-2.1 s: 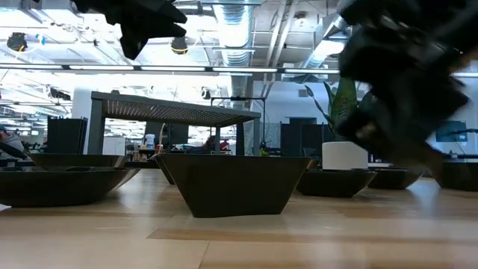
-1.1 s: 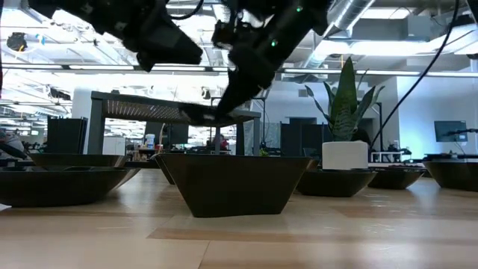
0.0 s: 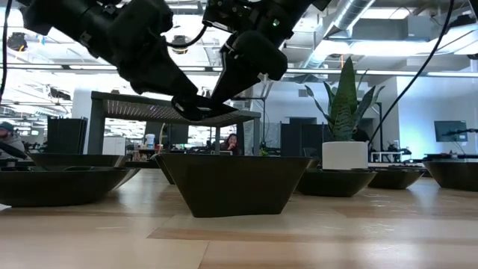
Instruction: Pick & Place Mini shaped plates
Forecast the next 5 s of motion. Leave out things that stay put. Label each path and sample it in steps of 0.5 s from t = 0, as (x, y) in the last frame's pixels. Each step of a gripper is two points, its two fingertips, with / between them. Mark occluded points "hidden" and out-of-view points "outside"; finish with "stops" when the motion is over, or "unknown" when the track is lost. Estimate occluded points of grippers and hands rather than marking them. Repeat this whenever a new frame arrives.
black teardrop mini plate: (202, 108) (199, 109) (194, 107) (197, 101) (197, 100) (196, 87) (186, 37) (157, 46) (151, 63) (146, 80) (142, 88)
robot's left gripper: (195, 97)/(197, 94) (189, 106)/(190, 105) (190, 105)/(190, 105) (190, 104)/(190, 104) (191, 103)/(191, 103) (193, 99)/(194, 98) (180, 37)/(180, 36) (147, 50)/(148, 50) (135, 77)/(136, 77) (135, 85)/(136, 84) (129, 96)/(130, 95)
robot's right gripper: (211, 104)/(211, 104) (208, 102)/(208, 102) (206, 100)/(206, 100) (205, 99)/(204, 96) (207, 92)/(207, 87) (251, 48)/(251, 44) (295, 31)/(296, 33) (294, 56)/(296, 56) (291, 52)/(293, 52) stops

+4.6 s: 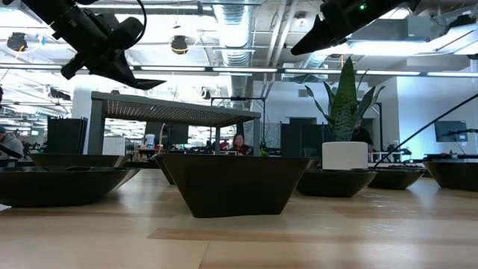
black teardrop mini plate: (145, 84) (141, 89) (138, 94) (137, 94) (138, 94) (136, 94) (135, 94) (132, 95) stops
robot's left gripper: (134, 85)/(136, 84) (129, 95)/(130, 94) (128, 95)/(130, 94) (128, 93)/(133, 91) (130, 89)/(133, 88) (129, 91)/(135, 89) (131, 88)/(137, 86) (153, 97)/(154, 97) (152, 80)/(152, 80) (151, 83)/(152, 83) (141, 87)/(141, 87)
robot's right gripper: (291, 52)/(293, 52) (291, 52)/(293, 52) (291, 52)/(293, 52) (291, 52)/(293, 52) (291, 52)/(293, 52) (291, 52)/(293, 52) (290, 51)/(292, 52) (287, 43)/(289, 44) stops

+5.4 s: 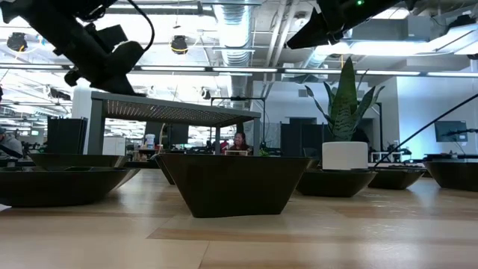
robot's left gripper: (135, 98)/(135, 98) (139, 92)/(139, 92) (169, 45)/(169, 45) (171, 45)/(171, 43) (174, 51)/(175, 48) (174, 51)/(175, 48) (174, 52)/(176, 48) (174, 52)/(175, 48) (174, 51)/(176, 47) (176, 51)/(178, 48) (177, 55)/(179, 51)
robot's right gripper: (287, 44)/(290, 46) (287, 44)/(290, 46) (289, 48)/(292, 52) (325, 27)/(320, 39) outside outside outside outside outside outside outside

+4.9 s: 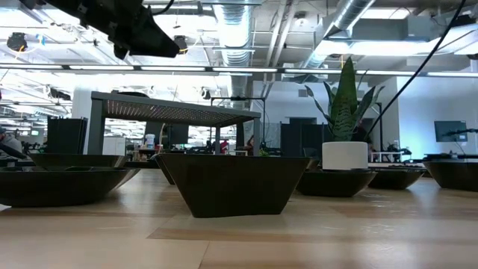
black teardrop mini plate: hidden hidden hidden hidden (304, 115) (292, 113) (285, 109) (277, 105) (275, 100) (274, 99) (262, 91)
robot's left gripper: (177, 54)/(179, 51) (177, 55)/(179, 52) (177, 54)/(180, 51) (179, 51)/(181, 47) outside (264, 58)/(266, 59) (275, 92)/(276, 96) (267, 102)/(268, 106) (266, 101)/(267, 104) stops
robot's right gripper: outside outside outside (465, 143)/(464, 143) (295, 117)/(295, 117) (278, 113)/(279, 114) (271, 107)/(271, 107) (268, 101)/(268, 102) (269, 98)/(269, 98) stops

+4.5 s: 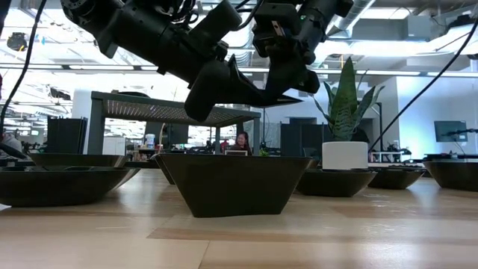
black teardrop mini plate: (274, 99) (262, 91) (251, 82) (234, 74) (196, 69) (158, 63) (138, 72) (131, 89) (134, 93) stops
robot's left gripper: (265, 103)/(265, 103) (264, 105)/(265, 105) (267, 108)/(267, 108) (245, 43)/(245, 43) (165, 23)/(165, 23) (156, 46)/(156, 46) (147, 68)/(147, 68) (141, 82)/(141, 82) (143, 89)/(144, 89) stops
robot's right gripper: (266, 96)/(267, 98) (266, 97)/(268, 100) (266, 87)/(267, 90) outside/(315, 3) (322, 21)/(320, 23) stops

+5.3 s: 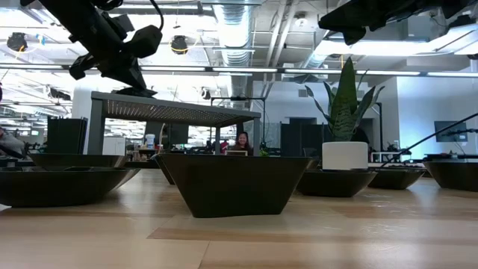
robot's left gripper: (145, 88)/(145, 88) (145, 88)/(145, 88) (145, 88)/(145, 88) (145, 87)/(145, 87) (143, 89)/(148, 87) (157, 57)/(162, 54) outside (155, 42)/(152, 31) (101, 126)/(96, 120) (82, 156)/(76, 155) (82, 160)/(75, 160)

